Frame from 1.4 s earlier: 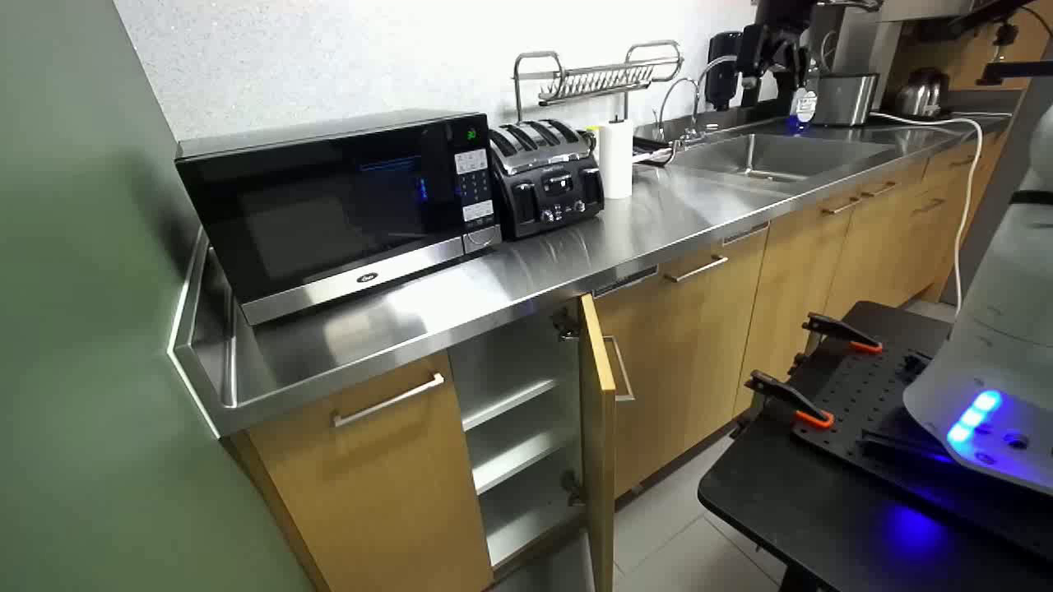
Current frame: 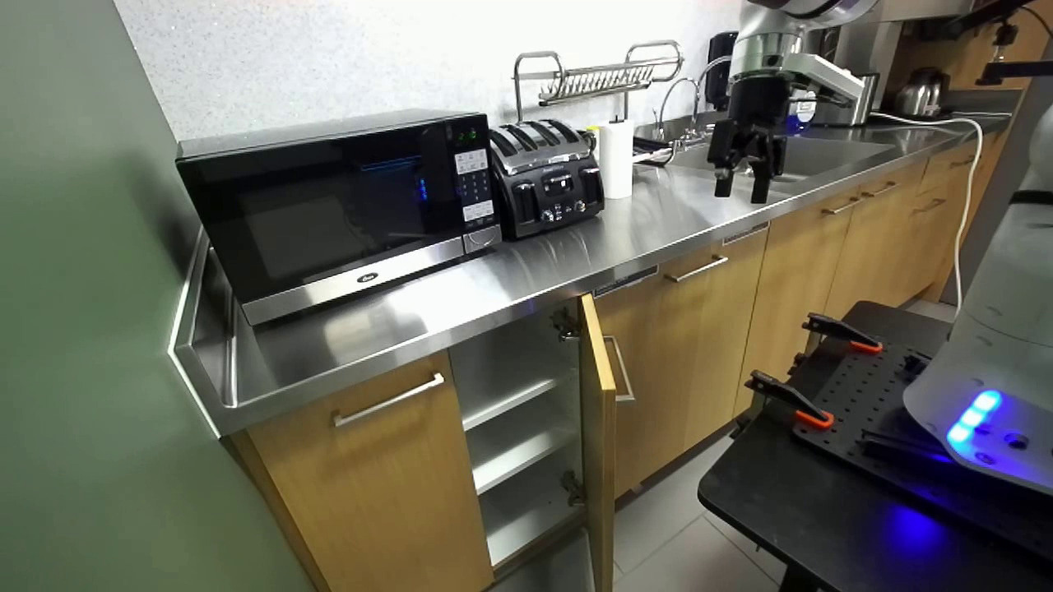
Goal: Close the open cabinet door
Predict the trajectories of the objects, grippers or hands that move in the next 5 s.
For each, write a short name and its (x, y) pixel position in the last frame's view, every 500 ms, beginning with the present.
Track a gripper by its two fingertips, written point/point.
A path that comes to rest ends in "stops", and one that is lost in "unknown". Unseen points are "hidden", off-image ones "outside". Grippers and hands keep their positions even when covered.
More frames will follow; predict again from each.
wooden cabinet door: (599, 455) (599, 455) (599, 455) (599, 455) (599, 455) (599, 456) (594, 457) (577, 456) (553, 451) (546, 449) (540, 445)
gripper: (755, 203)/(723, 197) (748, 227)/(716, 216) (703, 286)/(692, 279) (684, 322)/(684, 322) (670, 336)/(670, 335) (631, 362)/(631, 361) (621, 371)/(620, 370) (583, 368)/(582, 368) (543, 357)/(543, 357) (532, 349)/(532, 348) (531, 344)/(531, 343)

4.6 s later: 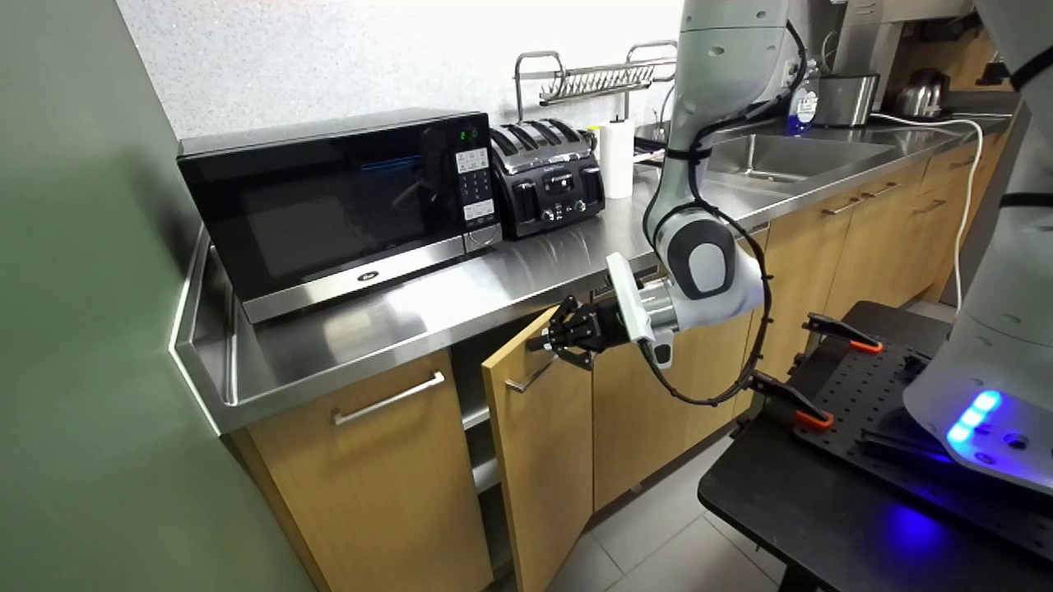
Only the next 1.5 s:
gripper: (532, 349)/(532, 348) (528, 338)/(528, 337) (517, 323)/(517, 323) (535, 303)/(535, 302)

